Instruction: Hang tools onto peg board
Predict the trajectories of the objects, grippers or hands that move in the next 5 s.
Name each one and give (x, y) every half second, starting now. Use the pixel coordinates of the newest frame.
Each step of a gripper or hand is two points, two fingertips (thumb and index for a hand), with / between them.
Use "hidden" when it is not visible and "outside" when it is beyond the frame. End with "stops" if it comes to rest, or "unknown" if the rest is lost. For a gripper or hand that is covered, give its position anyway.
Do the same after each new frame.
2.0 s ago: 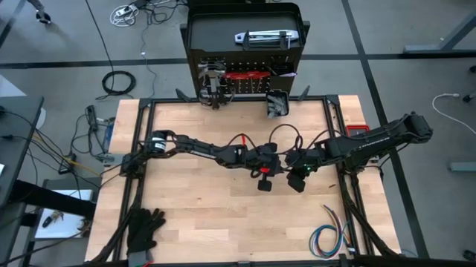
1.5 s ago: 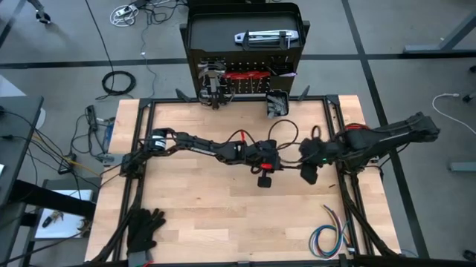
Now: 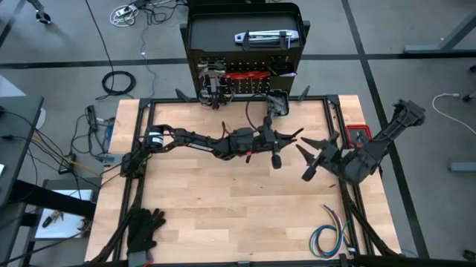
black marker-like tool: (295, 135) (295, 136) (295, 136) (296, 131) (297, 116) (295, 99) (288, 87) (282, 74) stops
robot's left gripper: (295, 137)/(295, 138) (297, 139)/(297, 140) (296, 137)/(296, 138) (293, 134)/(295, 142) (288, 133)/(292, 145) (270, 142)/(274, 152) (255, 147)/(258, 156) (250, 149)/(254, 158) (249, 147)/(253, 156) (247, 144)/(251, 153) (233, 134)/(238, 141)
robot's right gripper: (297, 144)/(302, 138) (292, 135)/(296, 128) (293, 130)/(294, 128) (294, 127)/(295, 125) (293, 114)/(294, 112) (294, 93)/(295, 90) (284, 73)/(286, 71) (278, 70)/(284, 65) (290, 78)/(301, 67) (278, 125)/(282, 114) (264, 147)/(267, 139)

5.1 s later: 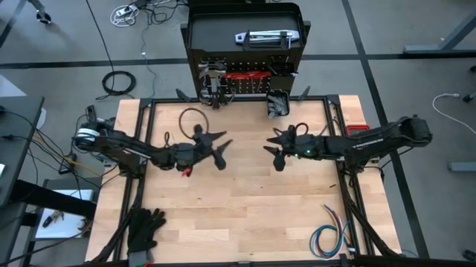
hand on the right: outside outside outside outside outside outside (340, 248)/(344, 236) (341, 239)/(345, 226) (336, 232)/(344, 218) (333, 221)/(352, 205) (336, 211)/(356, 194)
robot's left gripper: (227, 132)/(232, 139) (208, 125)/(215, 130) (197, 112)/(205, 116) (204, 102)/(211, 107) (223, 105)/(229, 111) (224, 106)/(230, 112) (227, 117)/(232, 123) (229, 121)/(233, 127) (229, 120)/(233, 127) (229, 121)/(234, 128) (242, 97)/(247, 106)
robot's right gripper: (263, 147)/(267, 140) (260, 152)/(264, 146) (258, 154)/(261, 147) (256, 157)/(257, 150) (259, 116)/(262, 107) (260, 66)/(264, 56) (269, 38)/(274, 26) (271, 36)/(276, 24) (267, 30)/(274, 16) outside outside

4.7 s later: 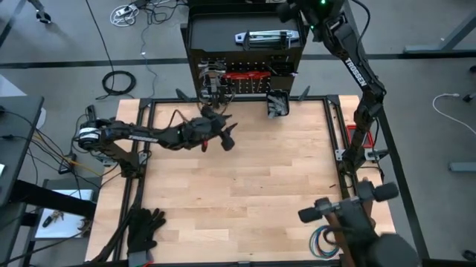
black C-clamp: (266, 41) (266, 41) (265, 41) (263, 40) (259, 39) (255, 39) (256, 37) (256, 35) stops
silver torpedo level: (267, 36) (267, 36) (266, 36) (264, 36) (261, 35) (257, 35) (259, 34) (261, 32) stops
hand on the left: outside outside outside (224, 254)/(216, 246) (222, 250)/(214, 243) (219, 245)/(211, 238) (217, 247)/(210, 241) (215, 249)/(208, 243) (214, 257)/(216, 248) outside outside
hand on the right: (332, 217)/(356, 200) (338, 207)/(357, 191) (339, 201)/(354, 185) (333, 202)/(344, 187) (329, 204)/(337, 189) (324, 207)/(330, 191) (332, 216)/(338, 202) (341, 225)/(346, 213) (337, 227)/(339, 213) (316, 223)/(306, 205) (310, 234)/(301, 217)
robot's left gripper: (231, 117)/(236, 124) (240, 79)/(246, 88) (244, 57)/(250, 71) (248, 38)/(252, 54) (248, 38)/(251, 53) (247, 36)/(250, 52) (245, 36)/(249, 51) (240, 37)/(245, 52) (244, 44)/(250, 60) (245, 45)/(253, 61) (242, 59)/(248, 71)
robot's right gripper: outside outside outside (282, 5)/outside (275, 8)/outside (268, 12)/(275, 4) (264, 18)/(270, 9) (270, 15)/(276, 5) (277, 20)/(282, 13) (262, 24)/(267, 18) (256, 30)/(261, 23)

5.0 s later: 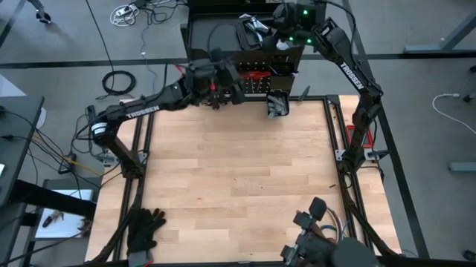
black C-clamp: (253, 33) (253, 33) (253, 33) (255, 32) (255, 32) (254, 32) (242, 35) (235, 35) (234, 35) (232, 36) (230, 36)
silver torpedo level: (265, 33) (266, 33) (266, 30) (267, 26) (266, 26) (264, 26) (256, 32) (248, 32) (248, 32) (247, 34) (246, 37)
hand on the right: (310, 234)/(301, 217) (288, 232)/(299, 206) (297, 229)/(311, 201) (309, 229)/(324, 202) (321, 208)/(333, 189) (311, 194)/(318, 165) (290, 205)/(282, 176) (284, 209)/(273, 181) (285, 210)/(276, 182) (278, 213)/(269, 186) (269, 215)/(260, 190)
robot's left gripper: (242, 59)/(248, 71) (235, 67)/(242, 78) (228, 64)/(235, 76) (227, 67)/(234, 79) (227, 70)/(234, 81) (226, 71)/(233, 83) (223, 71)/(230, 82) (222, 68)/(228, 80) (217, 55)/(223, 67) (206, 48)/(214, 60) (192, 47)/(201, 58)
robot's right gripper: (256, 30)/(261, 23) (248, 29)/(254, 23) (263, 20)/(270, 15) (265, 4)/outside outside outside (253, 3)/outside (244, 9)/(246, 6) (241, 8)/(243, 5) outside (242, 9)/(243, 9)

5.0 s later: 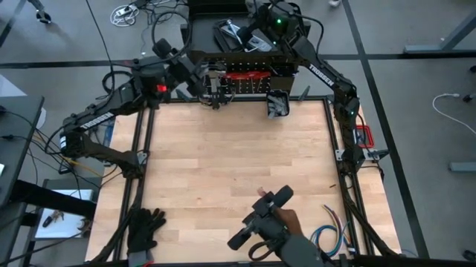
black C-clamp: (230, 36) (227, 35) (224, 35) (224, 36) (224, 36) (224, 36) (224, 36) (208, 37) (200, 35) stops
silver torpedo level: (246, 37) (244, 36) (245, 35) (246, 34) (246, 34) (246, 34) (246, 34) (237, 41) (233, 42) (230, 46) (229, 47)
hand on the right: (269, 215)/(260, 190) (264, 218)/(252, 193) (274, 215)/(264, 188) (281, 223)/(269, 196) (295, 221)/(288, 193) (315, 207)/(321, 176) (305, 211)/(302, 183) (296, 214)/(288, 189) (290, 214)/(278, 189) (287, 215)/(274, 191) (286, 215)/(273, 192)
robot's left gripper: (192, 47)/(201, 58) (202, 58)/(208, 71) (198, 58)/(205, 71) (194, 60)/(201, 72) (196, 67)/(202, 79) (199, 66)/(206, 78) (205, 66)/(212, 78) (213, 74)/(218, 87) (213, 68)/(219, 80) (199, 56)/(208, 67) (198, 56)/(207, 67)
robot's right gripper: (242, 9)/(243, 9) (231, 14)/(231, 13) (239, 2)/(240, 1) (244, 13)/(245, 12) (252, 12)/(254, 10) outside (275, 1)/(276, 0) (257, 13)/(258, 12) (251, 13)/(252, 13) (247, 11)/(247, 11) (247, 12)/(248, 11)

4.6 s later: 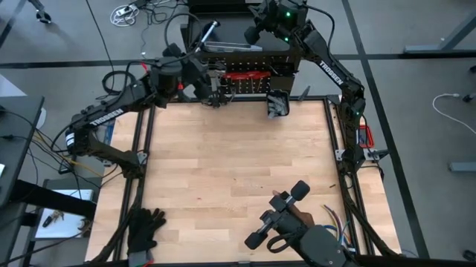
black C-clamp: (199, 36) (200, 35) (200, 35) (201, 35) (196, 29) (191, 24) (195, 28) (197, 27) (201, 80) (205, 133) (201, 157)
robot's left gripper: (198, 55)/(207, 66) (196, 54)/(205, 65) (194, 41)/(204, 51) (195, 38)/(201, 44) (195, 35)/(198, 38) (188, 23)/(192, 26) (197, 29)/(201, 33) (200, 28)/(203, 32) (205, 62)/(208, 66) (212, 120)/(213, 124) (203, 168)/(203, 171)

